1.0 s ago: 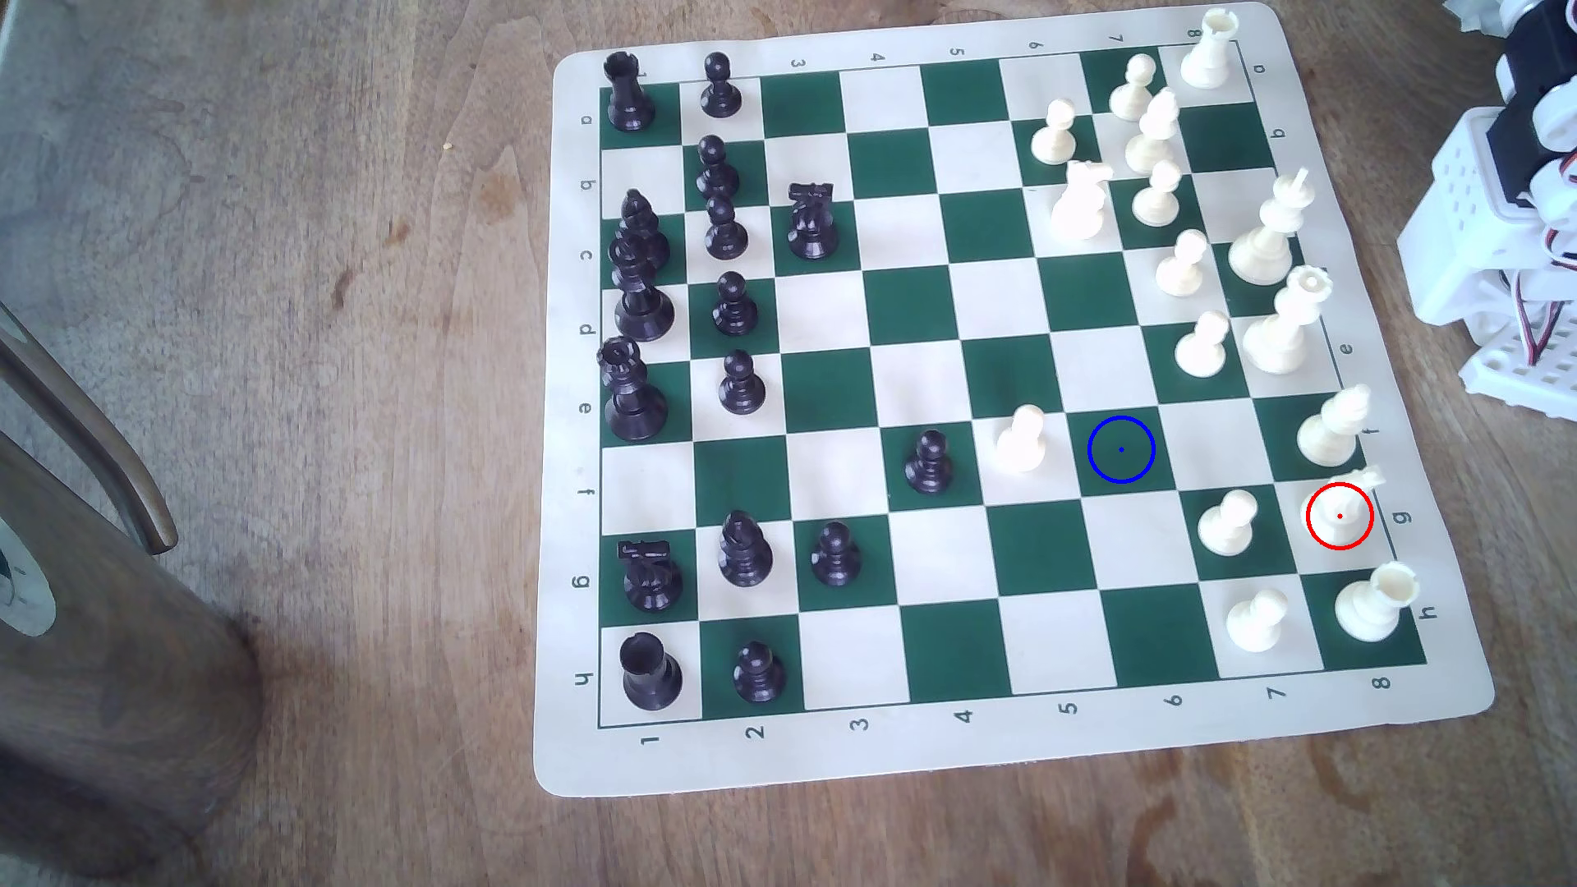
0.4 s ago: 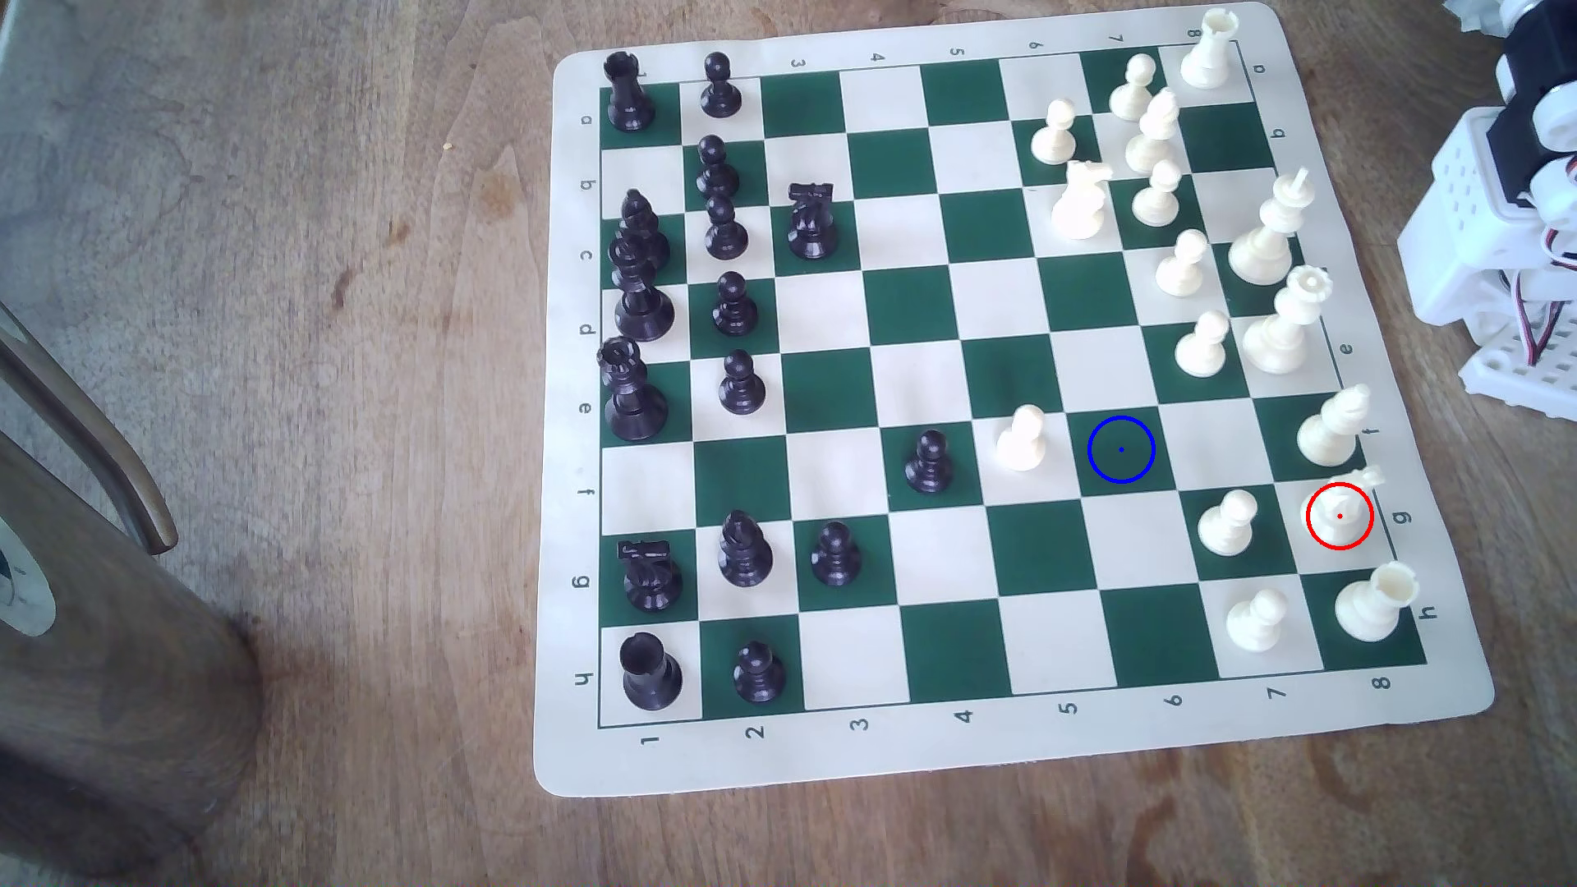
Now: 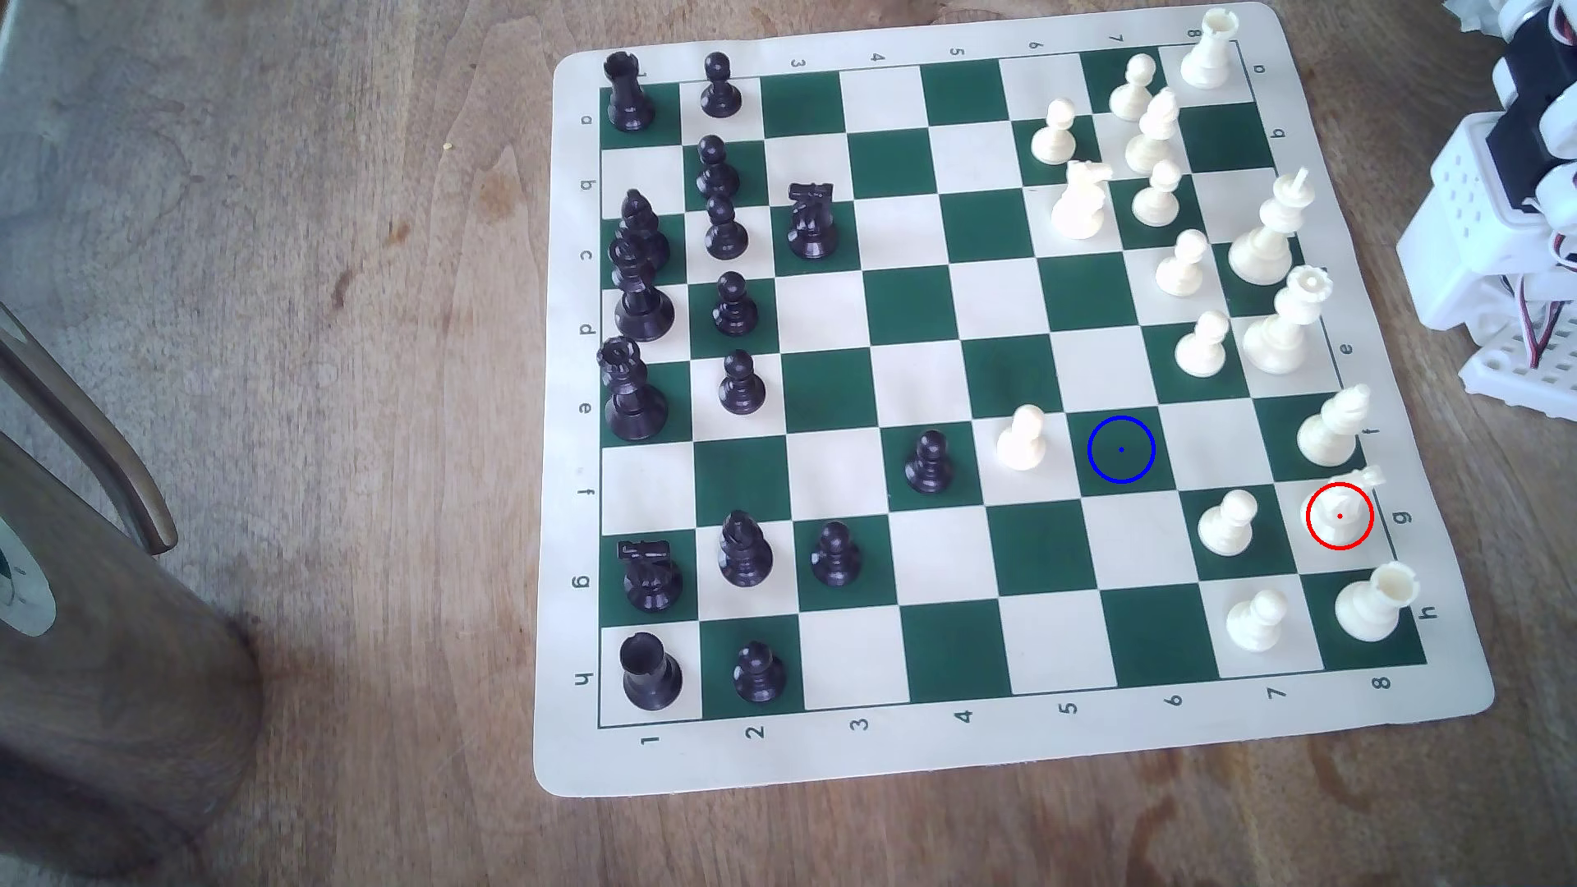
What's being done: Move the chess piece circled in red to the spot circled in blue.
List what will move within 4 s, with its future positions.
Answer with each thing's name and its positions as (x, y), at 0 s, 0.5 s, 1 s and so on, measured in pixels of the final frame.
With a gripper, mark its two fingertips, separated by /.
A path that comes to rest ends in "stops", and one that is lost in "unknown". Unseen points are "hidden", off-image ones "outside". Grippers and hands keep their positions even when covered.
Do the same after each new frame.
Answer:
white knight chess piece: (1343, 510) (1343, 510) (1343, 510) (1343, 510) (1343, 510) (1343, 500) (1343, 449) (1183, 407) (1128, 431)
gripper: outside (1128, 38)/(1127, 37) (1345, 380)/(1324, 347) (1393, 518)/(1373, 481) (1352, 494)/(1334, 454) (1339, 509)/(1331, 491) (1359, 470)/(1356, 464) (1162, 389)/(1161, 383) (1123, 436)/(1122, 430)

